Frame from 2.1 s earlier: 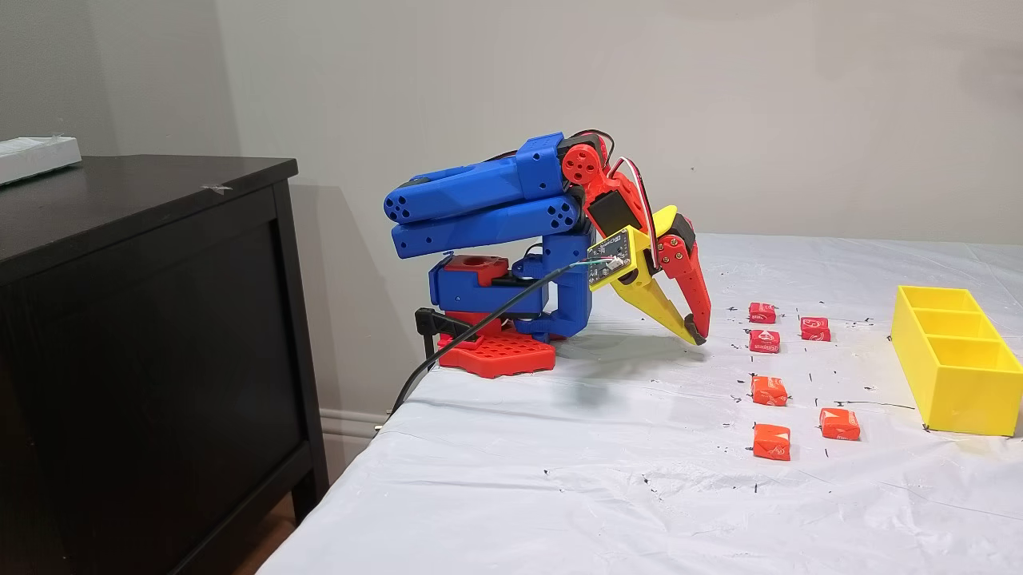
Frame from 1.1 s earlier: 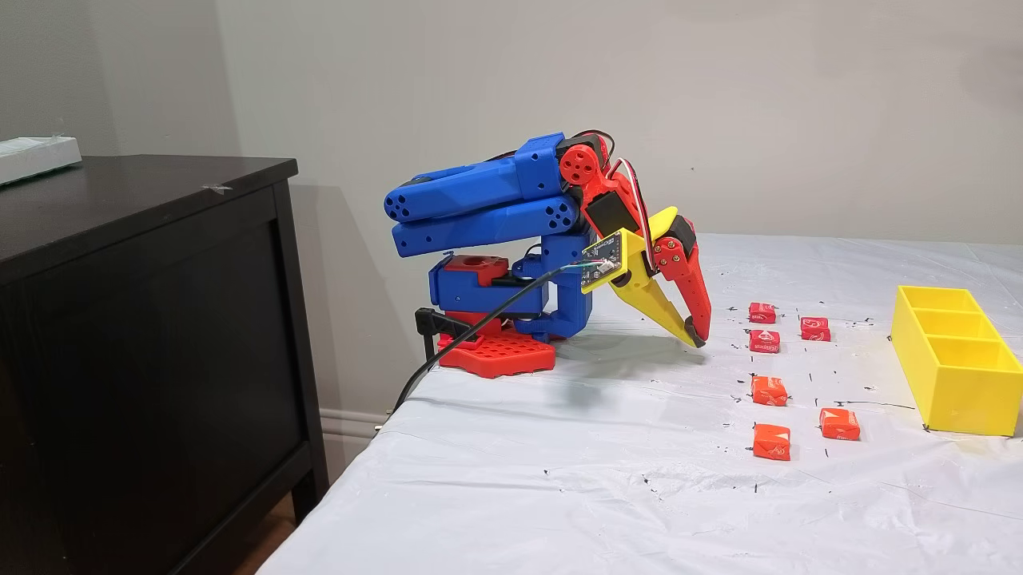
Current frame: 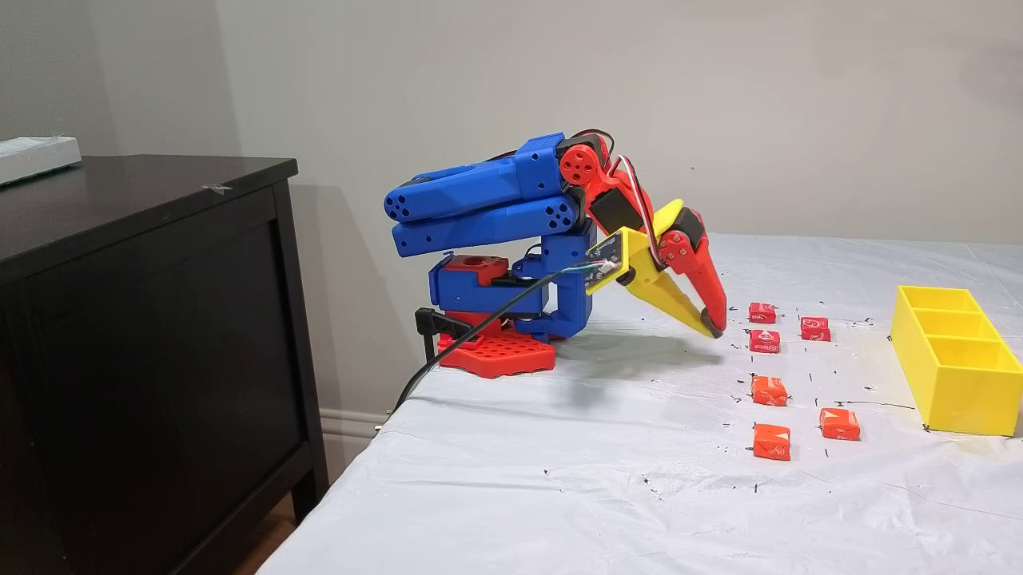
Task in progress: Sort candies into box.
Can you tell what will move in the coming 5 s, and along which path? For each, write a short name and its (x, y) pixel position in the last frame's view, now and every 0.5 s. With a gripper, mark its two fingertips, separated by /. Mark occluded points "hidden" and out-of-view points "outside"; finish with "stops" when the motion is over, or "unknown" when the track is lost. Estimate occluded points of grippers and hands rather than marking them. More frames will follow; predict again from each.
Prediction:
red wrapped candy: (762, 313) (762, 313) (762, 313) (762, 313) (762, 313) (762, 313) (762, 313) (759, 313) (755, 313) (824, 254) (877, 238)
yellow and red gripper: (713, 337)/(721, 334) (715, 265)/(723, 261) (721, 232)/(729, 228) (732, 256)/(742, 253) (734, 277)/(758, 274) (729, 296)/(778, 292) (724, 315)/(798, 310) (730, 315)/(784, 311) (736, 316)/(770, 311) (809, 262)/(840, 249) (864, 248)/(895, 230)

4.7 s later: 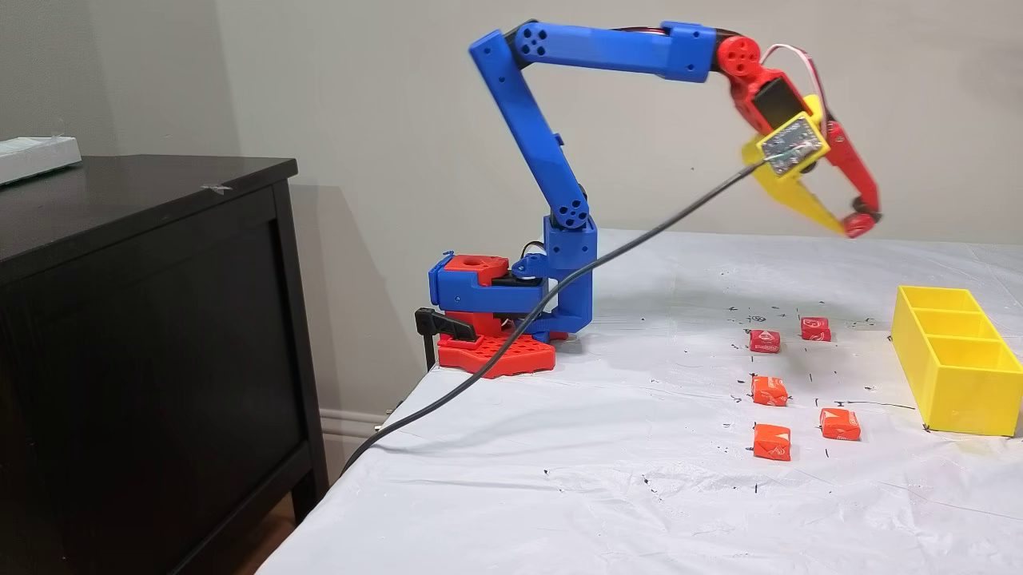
red wrapped candy: (858, 225) (889, 247) (920, 268) hidden hidden hidden hidden hidden hidden hidden hidden
red wrapped candy: (815, 329) (815, 329) (815, 329) (815, 329) (815, 329) (815, 329) (815, 329) (815, 329) (817, 329) (820, 329) (856, 273)
yellow and red gripper: (846, 235)/(876, 217) (876, 256)/(908, 239) (907, 277)/(940, 261) (920, 286)/(973, 261) (900, 265)/(932, 251) (826, 274)/(838, 273) (798, 308)/(850, 307) (786, 329)/(857, 326) (792, 332)/(848, 330) (802, 332)/(836, 331) (840, 280)/(873, 271)

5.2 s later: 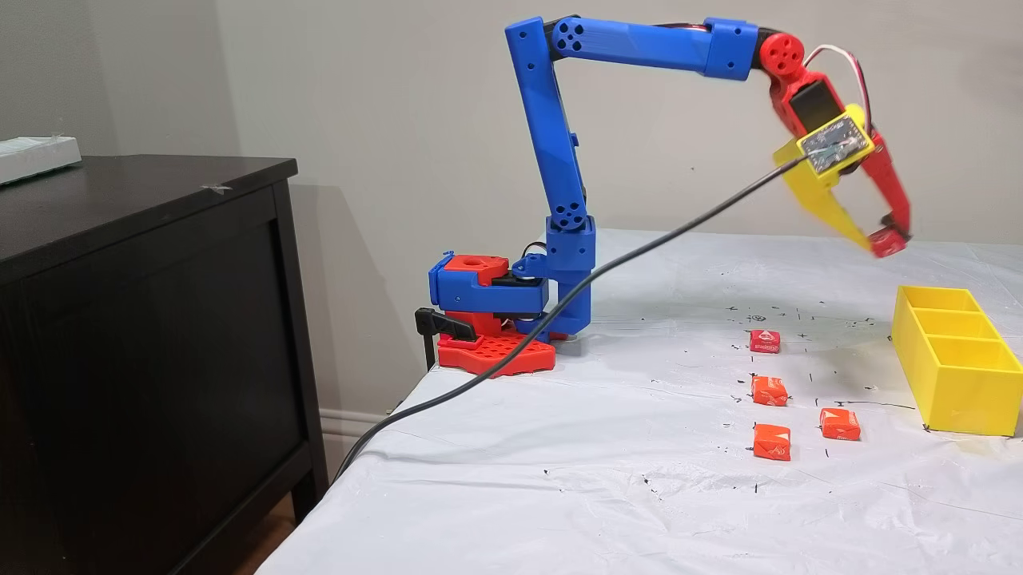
red wrapped candy: (887, 241) (964, 268) (956, 292) hidden hidden hidden hidden hidden hidden hidden hidden
red wrapped candy: (764, 340) (764, 340) (764, 340) (764, 340) (764, 340) (764, 340) (764, 340) (764, 340) (790, 324) (832, 298) (950, 275)
yellow and red gripper: (871, 251)/(906, 238) (946, 275)/(986, 264) (938, 299)/(980, 290) (891, 296)/(923, 290) (834, 287)/(853, 283) (779, 286)/(801, 283) (737, 316)/(815, 308) (736, 337)/(812, 333) (765, 331)/(828, 327) (813, 308)/(857, 301) (932, 287)/(977, 274)

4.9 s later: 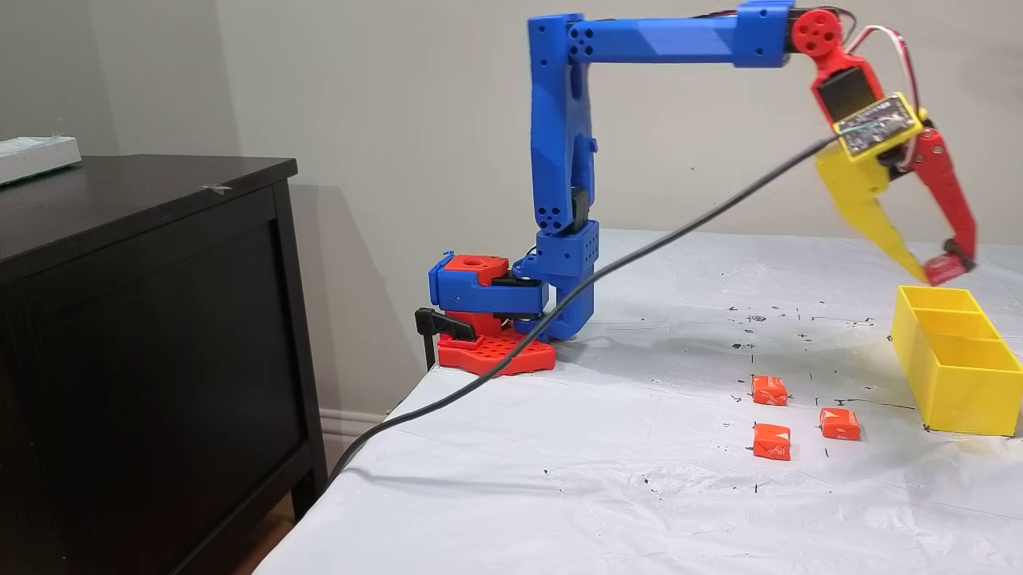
red wrapped candy: (945, 268) (973, 302) (962, 323) hidden hidden hidden hidden hidden hidden hidden hidden
orange wrapped candy: (769, 390) (769, 390) (769, 390) (769, 390) (769, 390) (769, 390) (769, 390) (770, 390) (776, 390) (782, 390) (796, 376)
yellow and red gripper: (927, 281)/(970, 267) (954, 313)/(1002, 302) (945, 335)/(989, 323) (938, 337)/(1012, 307) (924, 334)/(970, 331) (861, 344)/(918, 342) (798, 354)/(867, 352) (749, 365)/(825, 363) (755, 375)/(818, 374) (761, 386)/(811, 386) (776, 382)/(815, 380)

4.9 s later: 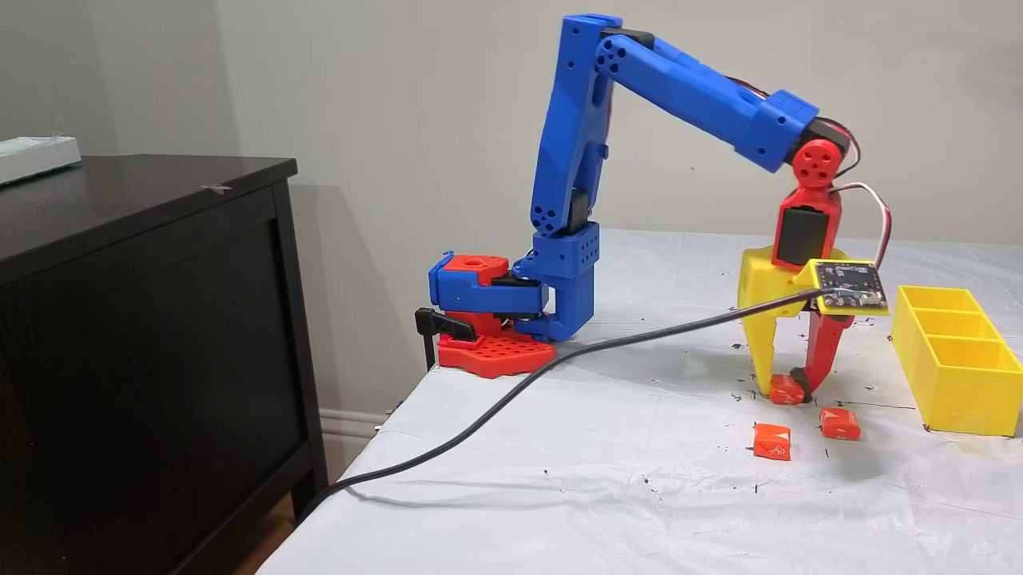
orange wrapped candy: (786, 390) (834, 322) (877, 264) (906, 256) (928, 264) (938, 268) hidden hidden hidden hidden hidden
yellow and red gripper: (766, 395)/(806, 395) (815, 332)/(854, 324) (862, 278)/(900, 262) (892, 269)/(929, 251) (914, 277)/(952, 258) (914, 284)/(948, 266) (892, 288)/(915, 277) (871, 292)/(882, 287) (834, 348)/(878, 346) (802, 392)/(882, 392) (799, 412)/(896, 413)

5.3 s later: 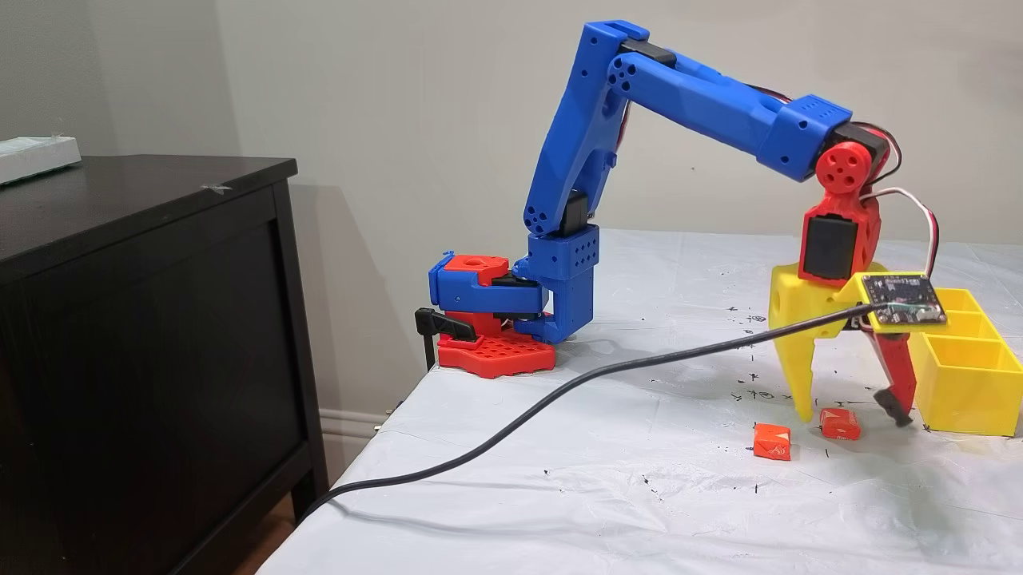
orange wrapped candy: (839, 423) (826, 423) (834, 402) (911, 309) (926, 290) (948, 302) (972, 300) hidden hidden hidden hidden
yellow and red gripper: (806, 422)/(905, 423) (799, 423)/(866, 427) (811, 403)/(854, 407) (888, 318)/(934, 308) (907, 300)/(949, 284) (925, 313)/(971, 296) (927, 315)/(995, 289) (924, 312)/(983, 289) (896, 309)/(915, 305) (818, 353)/(868, 352) (740, 398)/(822, 399)

